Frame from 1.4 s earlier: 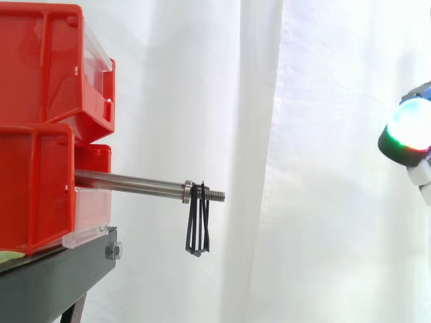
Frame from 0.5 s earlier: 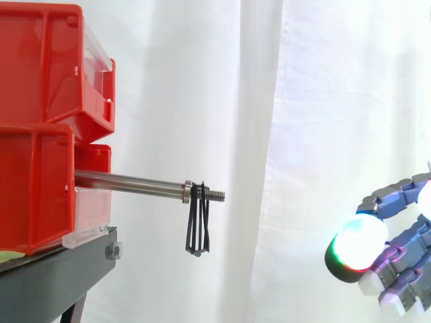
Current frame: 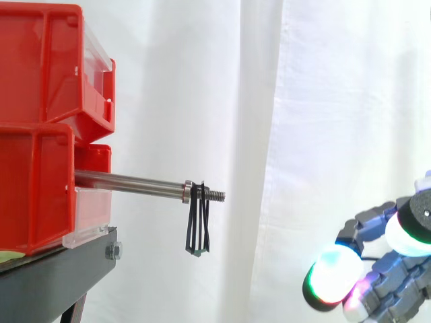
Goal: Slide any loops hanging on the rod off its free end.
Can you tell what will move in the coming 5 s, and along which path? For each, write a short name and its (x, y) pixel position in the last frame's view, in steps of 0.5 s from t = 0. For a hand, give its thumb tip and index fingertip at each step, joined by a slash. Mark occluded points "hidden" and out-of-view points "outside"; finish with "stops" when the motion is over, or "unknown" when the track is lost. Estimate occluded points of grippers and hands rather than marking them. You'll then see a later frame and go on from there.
robot hand with glowing fingertips: (397, 236)/(330, 281) (362, 247)/(293, 289) (326, 258)/(257, 297) (291, 268)/(222, 304) (271, 279)/(203, 311) (255, 266)/(181, 299) (243, 250)/(171, 284) (237, 244)/(173, 276) (231, 237)/(174, 267) (227, 236)/(177, 264) (223, 237)/(180, 262)

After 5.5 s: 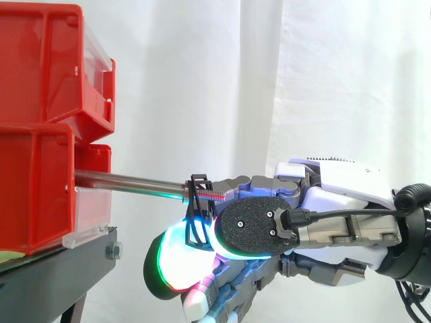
black rubber loop: (205, 213) (206, 217) (232, 208) (257, 199) (283, 190) (281, 185) (284, 186) (309, 169) (296, 182) (328, 173) (305, 184)
black rubber loop: (201, 211) (201, 215) (227, 207) (253, 200) (279, 192) (282, 186) (287, 186) (304, 172) (294, 181) (304, 181) (298, 201)
black rubber loop: (196, 215) (197, 218) (223, 212) (249, 205) (275, 199) (277, 192) (282, 192) (302, 174) (292, 185) (301, 184) (292, 207)
robot hand with glowing fingertips: (219, 237)/(182, 260) (220, 242)/(184, 265) (251, 230)/(216, 256) (282, 219)/(248, 247) (312, 207)/(280, 238) (317, 190)/(287, 219) (323, 184)/(294, 213) (339, 192)/(304, 212) (339, 192)/(307, 215) (348, 201)/(310, 219) (346, 201)/(312, 221)

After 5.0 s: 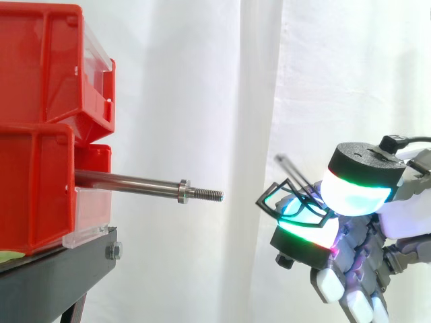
black rubber loop: (305, 184) (307, 203) (311, 206) (313, 206) (319, 203) (326, 201) (336, 203) (357, 218) (361, 204) (370, 202) (385, 188)
black rubber loop: (298, 201) (295, 207) (298, 215) (301, 219) (307, 218) (312, 217) (317, 217) hidden hidden hidden hidden
black rubber loop: (292, 207) (285, 217) (290, 225) (296, 227) hidden hidden hidden hidden hidden hidden hidden
robot hand with glowing fingertips: (346, 201)/(312, 221) (328, 192)/(316, 221) (332, 193)/(320, 221) (334, 192)/(322, 219) (339, 190)/(327, 217) (344, 189)/(332, 215) (347, 188)/(337, 214) (346, 189)/(341, 216) (348, 192)/(345, 217) (353, 191)/(352, 216) (364, 179)/(364, 204)

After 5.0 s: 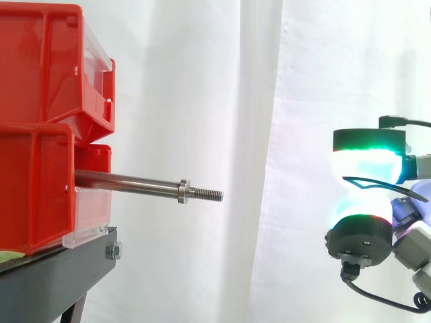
black rubber loop: (385, 188) (392, 190) (391, 179) (383, 174) (383, 174) (397, 186) (407, 194) (409, 199) (409, 205) (408, 205) (408, 200)
robot hand with glowing fingertips: (364, 179)/(364, 204) (370, 181)/(370, 205) (369, 173)/(371, 198) (368, 176)/(372, 199) (368, 176)/(372, 199) (363, 181)/(373, 199) (361, 185)/(376, 201) (357, 188)/(379, 206) (356, 180)/(381, 214) (362, 176)/(381, 215) (371, 181)/(378, 213)

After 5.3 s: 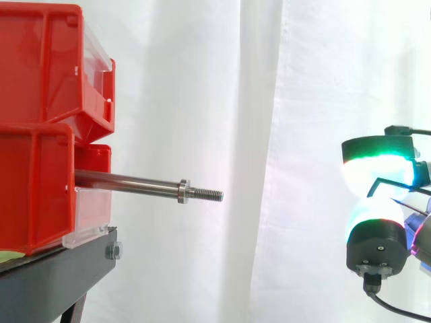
black rubber loop: (407, 197) (409, 181) (412, 169) (421, 174) (423, 179) (422, 179) (423, 178) (416, 164) (400, 132) (393, 119) (392, 117)
robot hand with glowing fingertips: (376, 184)/(377, 212) (377, 168)/(377, 195) (380, 157)/(379, 182) (391, 159)/(389, 185) (395, 162)/(392, 189) (396, 160)/(393, 188) (395, 160)/(392, 187) (388, 146)/(382, 172) (372, 115)/(364, 140) (366, 101)/(357, 125) (365, 99)/(356, 123)

